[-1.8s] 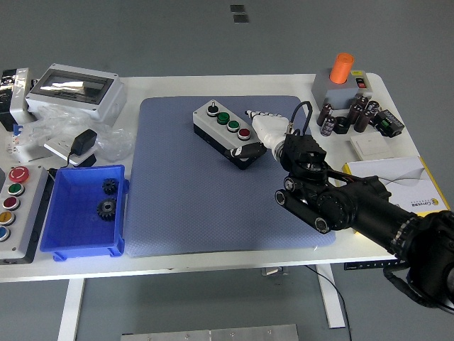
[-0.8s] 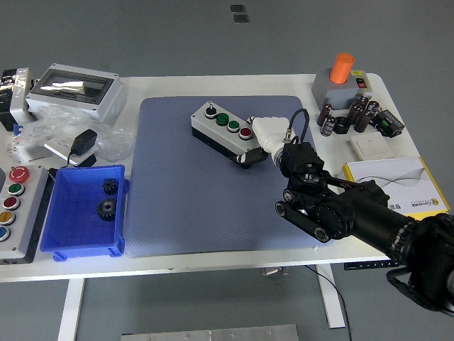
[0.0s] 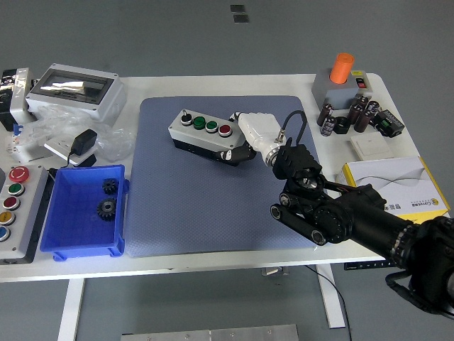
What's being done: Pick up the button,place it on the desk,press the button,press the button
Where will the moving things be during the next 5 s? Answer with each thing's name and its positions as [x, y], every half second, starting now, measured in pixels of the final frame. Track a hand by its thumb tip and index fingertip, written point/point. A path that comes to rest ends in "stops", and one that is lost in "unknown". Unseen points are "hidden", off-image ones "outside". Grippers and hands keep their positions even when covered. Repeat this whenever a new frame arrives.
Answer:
grey four-button control box: [207, 136] [203, 135] [205, 133] [209, 133] [210, 135] [208, 150] [204, 171] [205, 182] [205, 188] [206, 184] [201, 190]
white five-fingered robot hand: [215, 155]/[230, 119] [211, 151]/[226, 115] [211, 145]/[227, 112] [214, 141]/[230, 112] [216, 138]/[231, 112] [217, 150]/[230, 123] [215, 171]/[226, 141] [219, 187]/[228, 158] [221, 197]/[228, 166] [226, 194]/[231, 164] [222, 199]/[224, 170]

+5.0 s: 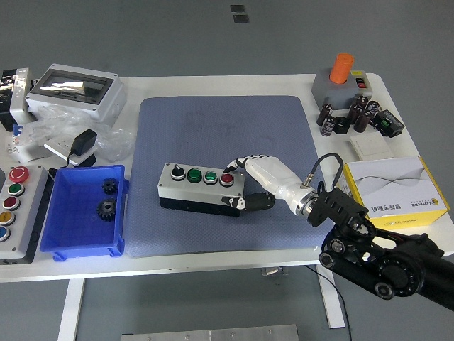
white five-fingered robot hand: [222, 199]/[224, 170] [221, 195]/[220, 150] [227, 183]/[224, 129] [229, 180]/[221, 138] [226, 188]/[210, 175] [225, 196]/[205, 184] [225, 198]/[206, 184] [226, 196]/[206, 182] [227, 184]/[208, 169] [223, 174]/[207, 151] [203, 201]/[195, 146]

